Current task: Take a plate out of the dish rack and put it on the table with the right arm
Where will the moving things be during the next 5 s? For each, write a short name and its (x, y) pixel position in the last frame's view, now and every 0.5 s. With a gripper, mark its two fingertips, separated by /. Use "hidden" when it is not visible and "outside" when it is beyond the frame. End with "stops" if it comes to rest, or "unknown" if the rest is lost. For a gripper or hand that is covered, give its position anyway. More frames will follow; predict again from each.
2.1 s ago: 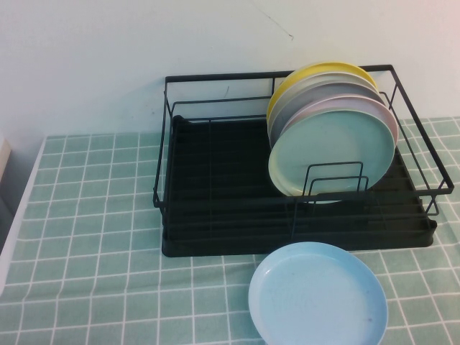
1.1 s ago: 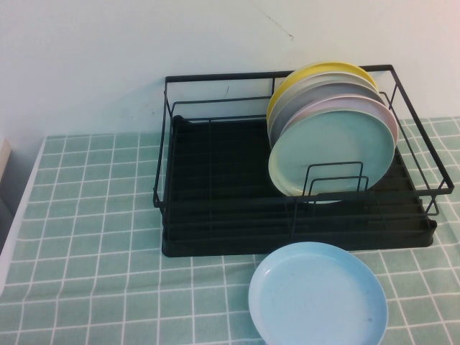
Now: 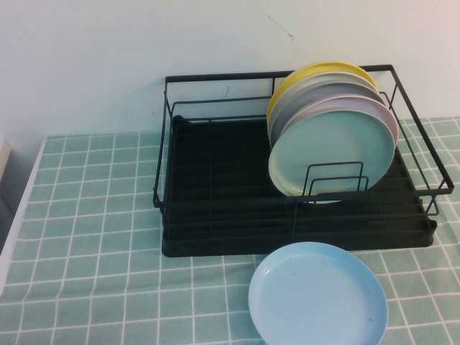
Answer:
pale green plate: (331, 156) (331, 156) (331, 156) (331, 156) (331, 156) (331, 156) (331, 155) (330, 144) (331, 115) (324, 140) (325, 184)
robot's right gripper: outside outside outside outside (399, 118)/(406, 101) (376, 132)/(386, 113) (372, 129)/(380, 115) (374, 119)/(375, 117) (389, 58)/(391, 55) (403, 32)/(405, 29) (404, 216)/(405, 214)

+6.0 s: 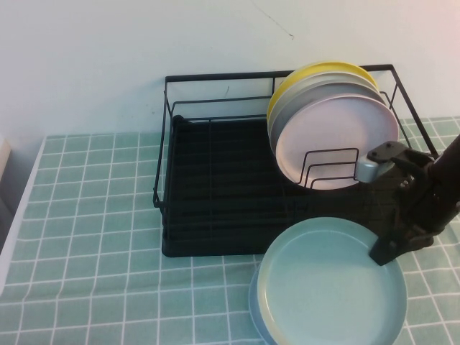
pale green plate: (332, 284) (328, 290) (324, 296) (321, 301) stops
robot's right gripper: (379, 252)/(380, 251) (370, 259)/(372, 257) (367, 255)/(375, 246) (378, 219)/(382, 214) outside outside outside outside outside outside outside

